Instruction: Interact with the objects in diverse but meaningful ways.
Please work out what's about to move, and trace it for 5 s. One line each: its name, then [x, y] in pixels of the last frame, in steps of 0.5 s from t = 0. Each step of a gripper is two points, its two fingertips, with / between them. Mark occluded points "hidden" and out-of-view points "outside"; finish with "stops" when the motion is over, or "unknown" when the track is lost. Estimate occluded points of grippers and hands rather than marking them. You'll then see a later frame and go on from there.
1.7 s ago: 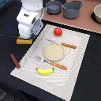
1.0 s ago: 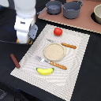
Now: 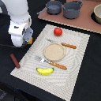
toy bread loaf: [25, 40] [25, 40] [29, 36] [37, 31] [46, 31] [53, 36] [57, 42] [58, 46] [57, 49] [56, 51] [56, 51]
gripper: [24, 43]/[28, 34] [24, 42]/[27, 36] [28, 37]/[30, 32] [37, 31]/[39, 26] [46, 30]/[47, 25] [52, 37]/[53, 31] [58, 43]/[59, 36] [60, 47]/[61, 41] [57, 49]/[58, 43] [56, 51]/[58, 44] [57, 54]/[59, 43]

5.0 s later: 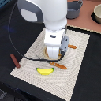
gripper: [57, 54]/[59, 43] [60, 49]/[63, 36] [53, 48]/[58, 35] [41, 48]/[48, 36] [30, 50]/[39, 38] [20, 54]/[31, 43] [11, 57]/[25, 48] [7, 59]/[22, 52] [3, 62]/[18, 57] [3, 63]/[18, 57] [8, 61]/[15, 59]

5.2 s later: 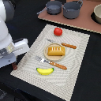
brown toy sausage: [13, 62] [20, 54] [31, 40] [43, 21] [54, 4] hidden hidden hidden hidden hidden [54, 7]
gripper: [10, 60]/[14, 59] [16, 55]/[19, 54] [29, 39]/[32, 37] [42, 18]/[44, 17] [52, 3]/[54, 2] outside outside outside outside outside [55, 0]/outside

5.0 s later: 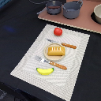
gripper: [55, 0]/outside [56, 1]/outside outside outside [65, 6]/outside [61, 18]/[67, 10] [58, 24]/[64, 17] [57, 29]/[64, 21] [59, 33]/[65, 25] [57, 35]/[63, 28] [57, 37]/[63, 29]

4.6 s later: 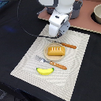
red toy tomato: hidden hidden hidden hidden hidden hidden [65, 15] [60, 6] hidden hidden hidden
gripper: [57, 36]/[63, 28] [57, 37]/[63, 29] [57, 37]/[63, 30] [56, 38]/[63, 30] [58, 37]/[61, 32] [61, 34]/[64, 29] [66, 20]/[69, 16] [63, 8]/[66, 4] [57, 1]/outside outside outside

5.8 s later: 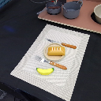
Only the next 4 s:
red toy tomato: [55, 0] [55, 3] [56, 5] stops
gripper: [57, 1]/outside [56, 2]/outside outside outside outside outside outside outside [74, 2]/outside

